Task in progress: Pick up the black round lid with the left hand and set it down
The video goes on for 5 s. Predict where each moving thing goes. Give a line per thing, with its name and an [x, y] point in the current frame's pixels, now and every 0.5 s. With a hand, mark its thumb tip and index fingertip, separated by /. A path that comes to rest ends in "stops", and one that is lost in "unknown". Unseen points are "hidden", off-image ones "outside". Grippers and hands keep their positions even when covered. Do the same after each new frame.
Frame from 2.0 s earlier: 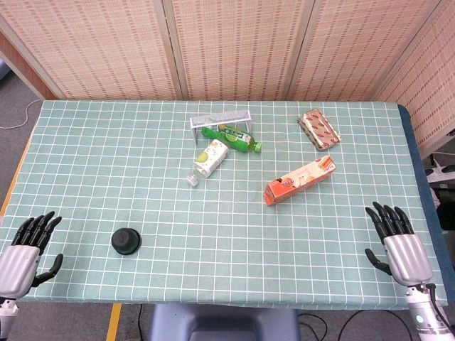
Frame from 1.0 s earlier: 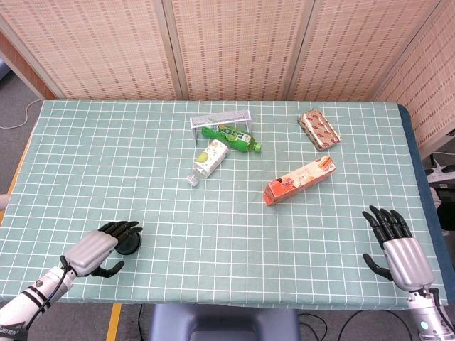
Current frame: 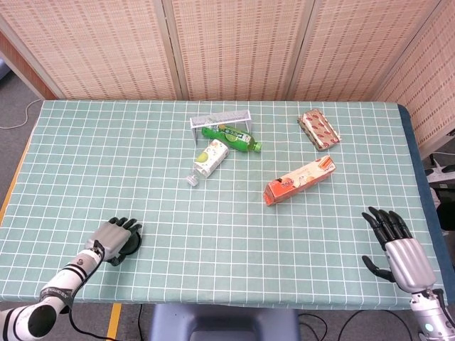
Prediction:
black round lid: [125, 240] [125, 240] [125, 240] [123, 239] [122, 240] [122, 240] [123, 239] [127, 236] [132, 232] [140, 224] [117, 226]
black round dice tray: [127, 242] [127, 242] [127, 242] [125, 241] [124, 241] [124, 241] [125, 240] [130, 239] [135, 234] [143, 226] [120, 227]
left robot hand: [124, 255]/[141, 226] [124, 255]/[141, 225] [124, 255]/[141, 225] [121, 254]/[137, 226] [120, 255]/[135, 228] [120, 255]/[136, 229] [121, 253]/[137, 228] [125, 251]/[140, 226] [130, 246]/[144, 220] [138, 238]/[150, 211] [115, 240]/[129, 213]

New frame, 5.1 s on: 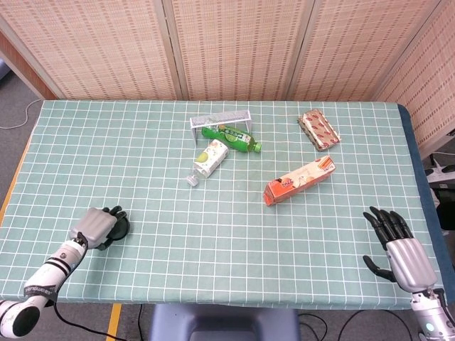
black round lid: [114, 226] [109, 231] [115, 230] [119, 233] stops
black round dice tray: [116, 227] [112, 232] [117, 232] [121, 234] stops
left robot hand: [111, 240]/[126, 214] [108, 247]/[123, 220] [114, 244]/[129, 219] [118, 247]/[133, 222] [119, 245]/[137, 216] [118, 246]/[136, 217] [118, 246]/[136, 217] [119, 245]/[136, 216] [119, 244]/[133, 219] stops

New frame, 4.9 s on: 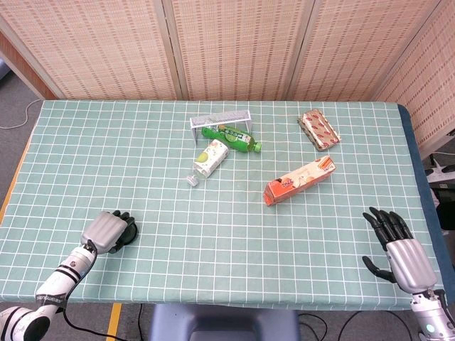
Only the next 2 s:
black round lid: [122, 231] [122, 232] [126, 229] [114, 216] [108, 212]
left robot hand: [122, 243]/[134, 220] [122, 244]/[139, 212] [124, 241]/[136, 217] [112, 228]/[122, 204] [105, 224]/[115, 194]

